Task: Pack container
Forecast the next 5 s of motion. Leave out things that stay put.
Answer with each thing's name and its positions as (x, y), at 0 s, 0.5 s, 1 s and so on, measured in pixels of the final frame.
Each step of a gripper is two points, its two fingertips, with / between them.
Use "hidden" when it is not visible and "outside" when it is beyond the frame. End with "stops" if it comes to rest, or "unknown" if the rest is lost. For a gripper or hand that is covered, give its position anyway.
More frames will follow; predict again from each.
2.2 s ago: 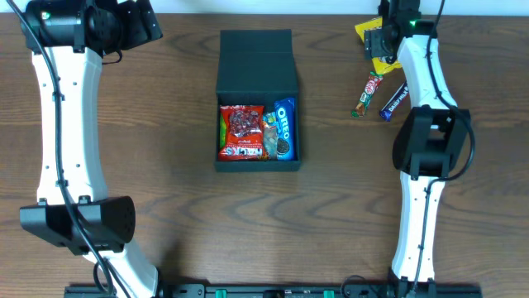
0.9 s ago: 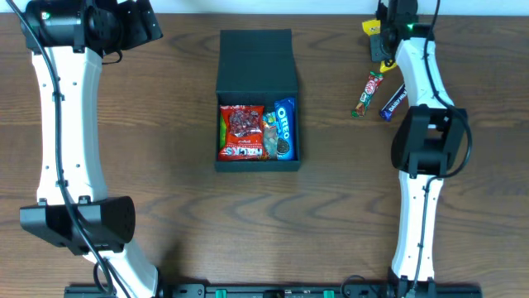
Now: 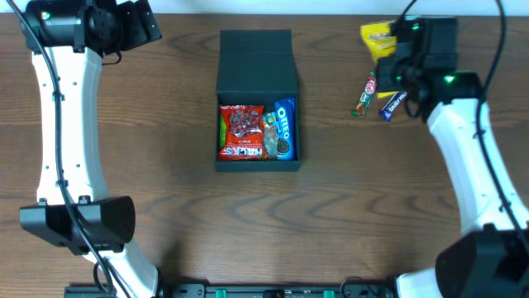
yellow candy bag: (388, 59) (275, 89) (264, 103) (252, 117) (245, 126) (243, 126) (250, 124) (269, 120) (288, 117) (300, 114) (301, 114)
dark green hinged box: (257, 103) (257, 103) (257, 103) (257, 103) (257, 103) (257, 103) (264, 101) (282, 97) (300, 93) (311, 90) (312, 90)
blue Oreo pack: (284, 129) (284, 129) (284, 129) (284, 129) (284, 129) (284, 129) (292, 127) (310, 123) (329, 119) (340, 116) (341, 116)
red candy bag: (242, 132) (242, 132) (242, 132) (242, 132) (242, 132) (242, 132) (250, 131) (270, 127) (290, 124) (302, 122) (303, 122)
right gripper: (379, 76)/(397, 73) (266, 103)/(283, 99) (258, 106)/(276, 103) (250, 110)/(269, 107) (247, 111)/(269, 109) (253, 109)/(281, 107) (269, 106)/(300, 104) (298, 98)/(327, 99) (326, 91)/(355, 94) (340, 83)/(369, 87) (338, 80)/(368, 85)

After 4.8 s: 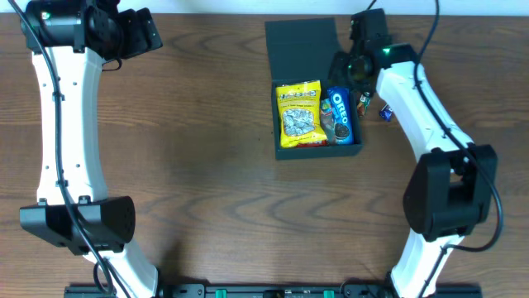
yellow candy bag: (301, 114) (301, 114) (294, 108) (262, 122) (254, 125) stops
dark green hinged box: (312, 90) (312, 90) (310, 86) (276, 97) (269, 101) stops
red and green candy bar: (367, 94) (367, 94) (367, 94) (367, 94) (367, 94) (367, 94) (367, 94) (365, 93) (361, 90) (358, 80) (355, 67)
blue Oreo pack: (341, 116) (341, 116) (334, 115) (304, 125) (297, 127) stops
red candy bag: (303, 122) (303, 122) (295, 114) (263, 128) (255, 132) stops
right gripper: (333, 76)/(365, 81) (345, 86)/(372, 91) (337, 95)/(365, 99) (304, 106)/(332, 108) (305, 87)/(335, 90) (317, 60)/(349, 65) (350, 78)/(383, 88) (345, 92)/(374, 104) (347, 93)/(367, 103) (348, 87)/(361, 94) (345, 78)/(357, 83)

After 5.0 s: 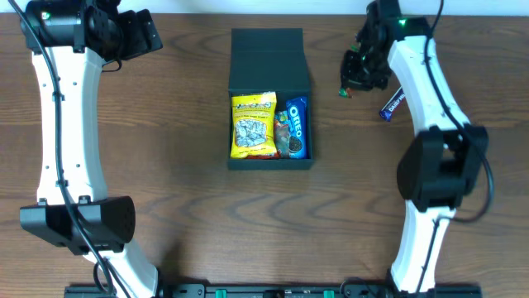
red and green candy bar: (355, 67) (327, 99) (290, 120) (282, 130) stops
dark blue chocolate bar: (398, 99) (398, 99) (398, 99) (398, 99) (397, 98) (396, 98) (395, 100) (349, 89) (302, 102) (289, 118) (288, 121)
left gripper: (160, 46)/(124, 50) (160, 46)/(124, 50) (160, 48)/(124, 50) (160, 48)/(124, 50) (160, 48)/(124, 50) (160, 48)/(124, 50) (160, 48)/(124, 50) (160, 48)/(124, 50) (160, 48)/(124, 50) (172, 50)/(143, 53) (192, 55)/(174, 58)
right gripper: (345, 78)/(357, 83) (324, 107)/(336, 105) (287, 124)/(298, 123) (298, 115)/(320, 118) (332, 107)/(361, 117) (369, 100)/(402, 118) (375, 103)/(398, 115) (339, 94)/(354, 99) (297, 105)/(309, 106) (295, 103)/(305, 104) (309, 80)/(317, 83)

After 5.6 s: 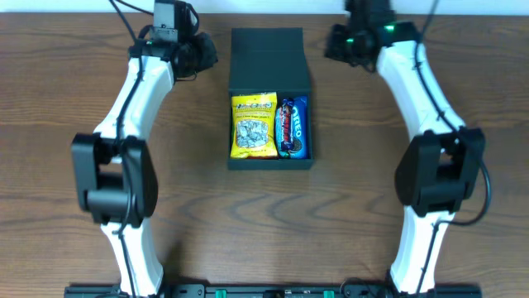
dark green hinged box: (269, 101) (269, 101) (269, 100) (272, 91) (275, 84) (272, 109) (270, 128) stops
left gripper: (217, 60)/(212, 64) (222, 71)/(218, 75) (228, 67)/(226, 71) (233, 47)/(231, 51) (235, 28)/(232, 33) (228, 27)/(225, 32) (212, 44)/(209, 48) (198, 68)/(194, 71) (211, 129)/(201, 145) (223, 191)/(209, 219) (199, 223)/(169, 230)
right gripper: (326, 52)/(332, 56) (318, 73)/(321, 76) (310, 77)/(313, 82) (315, 66)/(316, 73) (322, 52)/(322, 61) (321, 64)/(321, 70) (333, 78)/(337, 82) (342, 103)/(347, 106) (357, 165)/(377, 161) (372, 228)/(407, 217) (359, 240)/(401, 225)

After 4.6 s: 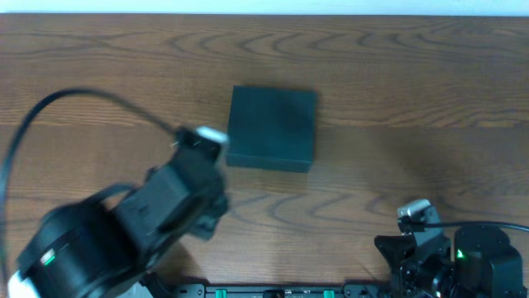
left gripper: (226, 203)/(210, 233) (199, 227)/(163, 224) (198, 232)/(156, 217) (182, 203)/(126, 202) (183, 192)/(124, 196) (189, 195)/(132, 197) stops
right gripper: (375, 240)/(413, 228) (354, 240)/(397, 225) (350, 241)/(393, 224) (350, 241)/(393, 224) (350, 241)/(393, 224) (350, 241)/(393, 224) (346, 237)/(390, 221) (340, 232)/(384, 216) (335, 226)/(379, 210) stops

